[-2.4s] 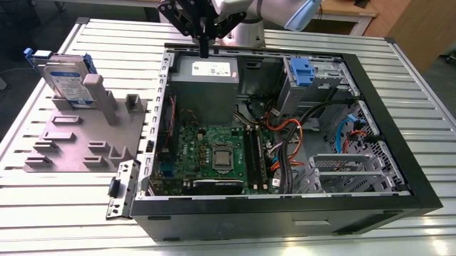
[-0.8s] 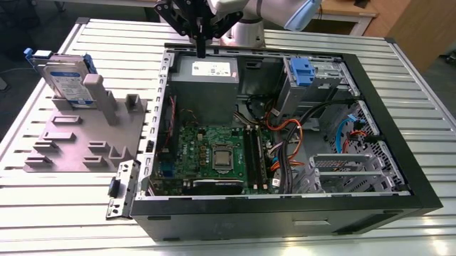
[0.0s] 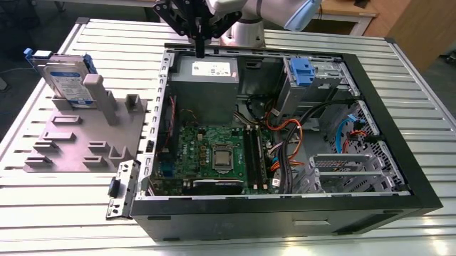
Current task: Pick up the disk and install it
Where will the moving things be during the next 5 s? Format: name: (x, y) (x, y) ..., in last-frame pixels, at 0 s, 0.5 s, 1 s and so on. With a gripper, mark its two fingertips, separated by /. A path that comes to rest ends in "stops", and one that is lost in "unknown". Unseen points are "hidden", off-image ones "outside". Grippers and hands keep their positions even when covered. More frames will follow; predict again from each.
gripper: (203, 56)/(202, 56) (201, 56)/(201, 56) (200, 55)/(200, 55) (199, 55)/(198, 55) (198, 55)/(198, 55) (198, 55)/(198, 55) (198, 55)/(197, 55) (196, 55)/(195, 55) stops

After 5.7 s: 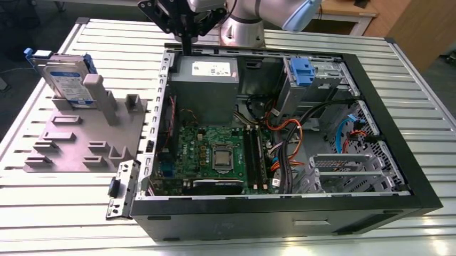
gripper: (190, 54)/(189, 54) (186, 54)/(186, 54) (184, 54)/(183, 54) (179, 53)/(178, 53) (176, 53)/(175, 53) (175, 53)/(175, 53) (175, 53)/(175, 53) (174, 53)/(173, 53) (170, 53)/(170, 53) stops

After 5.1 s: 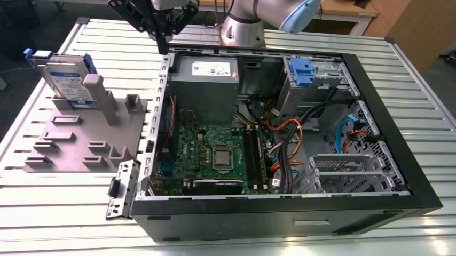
gripper: (167, 53)/(167, 53) (166, 53)/(165, 53) (165, 53)/(165, 53) (164, 54)/(164, 54) (163, 54)/(163, 54) (163, 54)/(163, 54) (162, 53)/(161, 53) (159, 53)/(158, 53) (155, 52)/(155, 52) stops

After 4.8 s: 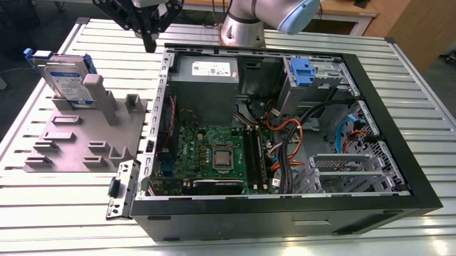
gripper: (154, 52)/(154, 51) (153, 51)/(153, 51) (151, 51)/(151, 51) (150, 51)/(149, 51) (148, 51)/(147, 51) (146, 50)/(145, 50) (144, 50)/(143, 50) (141, 50)/(141, 50) stops

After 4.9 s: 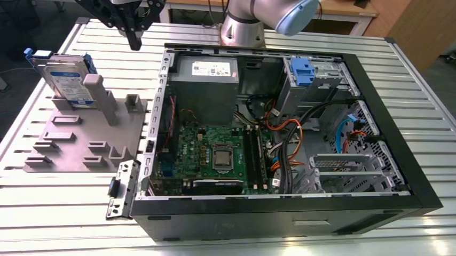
gripper: (139, 49)/(139, 49) (137, 49)/(137, 49) (135, 49)/(134, 49) (132, 48)/(132, 48) (130, 47)/(130, 47) (130, 47)/(130, 47) (126, 47)/(125, 47) (123, 46)/(123, 46) (121, 46)/(121, 46) (117, 46)/(116, 45) (117, 45)/(116, 45)

